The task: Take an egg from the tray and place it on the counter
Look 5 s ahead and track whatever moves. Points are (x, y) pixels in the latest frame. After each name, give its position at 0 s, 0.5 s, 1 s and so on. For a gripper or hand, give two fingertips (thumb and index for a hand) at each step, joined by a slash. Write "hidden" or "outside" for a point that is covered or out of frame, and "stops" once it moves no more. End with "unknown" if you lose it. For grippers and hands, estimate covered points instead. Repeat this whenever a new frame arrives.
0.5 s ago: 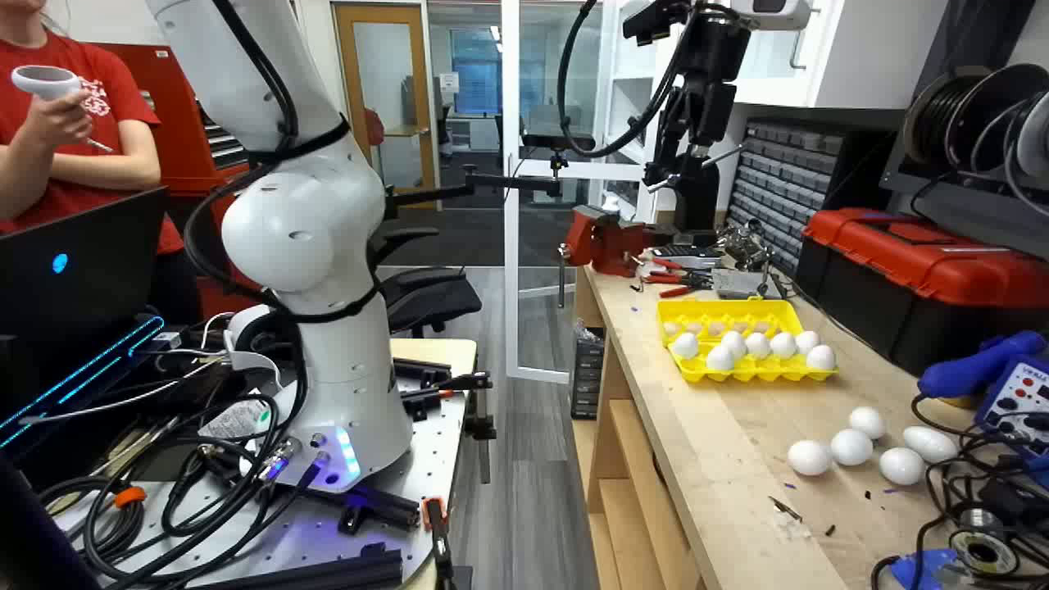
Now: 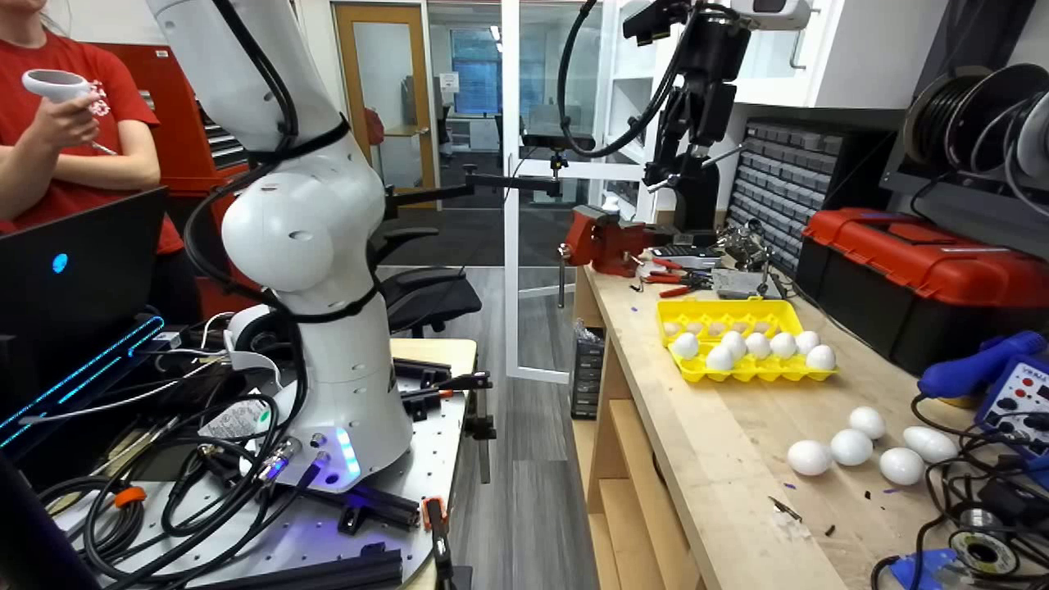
robot gripper: (649, 185)/(680, 190) (661, 199)/(690, 207) (672, 212)/(701, 224) (674, 240)/(698, 254) (670, 261)/(691, 276) (666, 273)/(685, 290) (661, 284)/(678, 303) (656, 296)/(671, 317) (660, 307)/(674, 328) (669, 318)/(681, 339) (677, 328)/(688, 349)
human hand on the left: (62, 92)/(98, 93) (81, 119)/(115, 120) (101, 146)/(132, 147) (124, 166)/(153, 169) (104, 136)/(138, 142) (83, 111)/(119, 119) (106, 133)/(138, 141) (130, 156)/(157, 163) (140, 170)/(166, 176) (142, 179)/(170, 185) (143, 185)/(171, 193)

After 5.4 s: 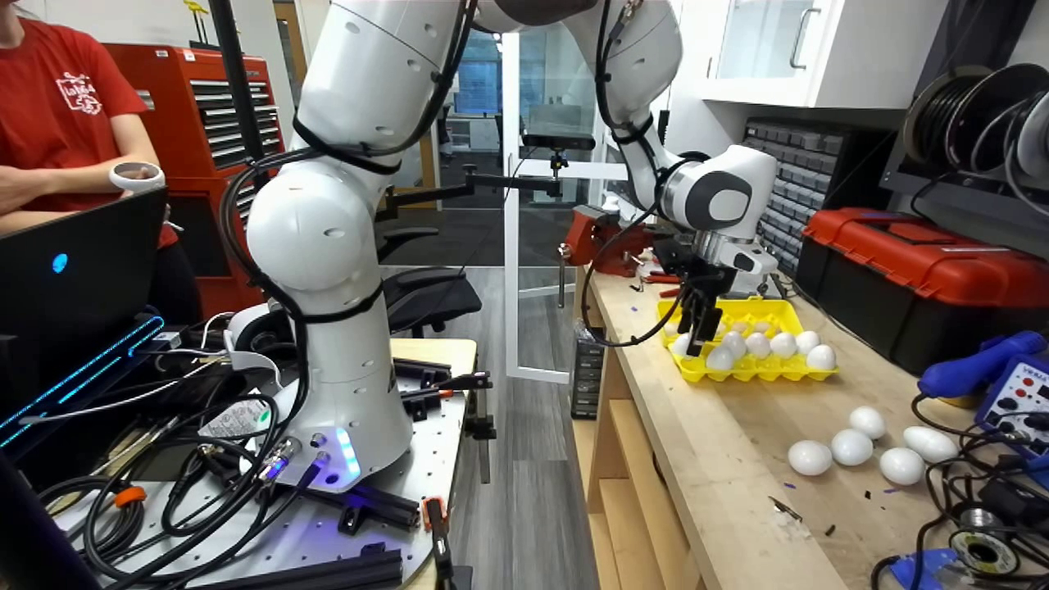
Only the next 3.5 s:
white egg: (685, 346) (685, 345) (685, 344) (702, 352) (721, 361) (740, 370) (742, 383) (744, 396)
robot gripper: (680, 334)/(692, 356) (682, 335)/(691, 352) (683, 336)/(690, 348) (700, 343)/(706, 355) (719, 351)/(725, 364) (738, 358)/(744, 373) (740, 370)/(747, 386) (741, 383)/(749, 399)
human hand on the left: (139, 185)/(167, 195) (120, 168)/(150, 174) (101, 151)/(132, 154) (90, 158)/(122, 161) (80, 169)/(113, 174) (69, 180)/(104, 186) stops

